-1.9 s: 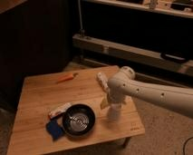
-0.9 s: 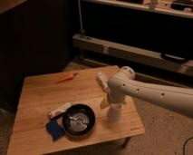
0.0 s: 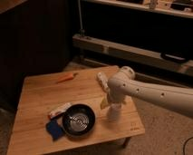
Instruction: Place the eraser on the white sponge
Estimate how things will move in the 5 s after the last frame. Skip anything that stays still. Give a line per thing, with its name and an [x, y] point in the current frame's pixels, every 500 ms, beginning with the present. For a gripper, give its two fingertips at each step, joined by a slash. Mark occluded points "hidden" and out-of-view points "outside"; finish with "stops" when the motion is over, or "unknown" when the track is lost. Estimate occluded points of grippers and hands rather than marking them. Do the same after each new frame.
robot's right gripper: [121, 103]/[101, 108] [112, 92]/[95, 101] [91, 83]/[78, 98] [69, 90]/[61, 108] [62, 99]/[58, 118] [58, 100]/[56, 120] [56, 101]/[54, 121] [59, 99]/[56, 118] [62, 99]/[59, 117] [62, 104]/[60, 116] [62, 105]/[61, 117]

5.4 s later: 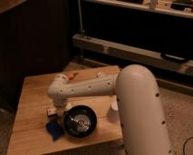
white and black eraser: [59, 111] [55, 114] [56, 120] [57, 125] [57, 125] [57, 125] [57, 125] [57, 125] [57, 125] [55, 125] [54, 125]
black bowl: [80, 122] [83, 124] [85, 126] [87, 126] stops
robot's right gripper: [60, 107]/[60, 113] [55, 114]/[55, 115] [58, 125]/[58, 126] [58, 126]/[59, 127] [58, 126]/[59, 127] [58, 126]/[59, 127] [58, 126]/[59, 128] [58, 126]/[59, 128] [58, 126]/[59, 128] [58, 127]/[58, 128] [54, 127]/[54, 128]

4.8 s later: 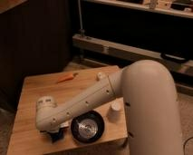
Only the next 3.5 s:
white and black eraser: [54, 125] [53, 125] [53, 125] [52, 125] [52, 126] [52, 127] [50, 129] [50, 131]
robot's right gripper: [55, 127]/[55, 128] [54, 127]/[54, 128] [54, 127]/[54, 128] [53, 126]/[53, 128] [53, 127]/[52, 128] [53, 124]/[53, 136] [52, 119]/[51, 142] [51, 119]/[51, 142]

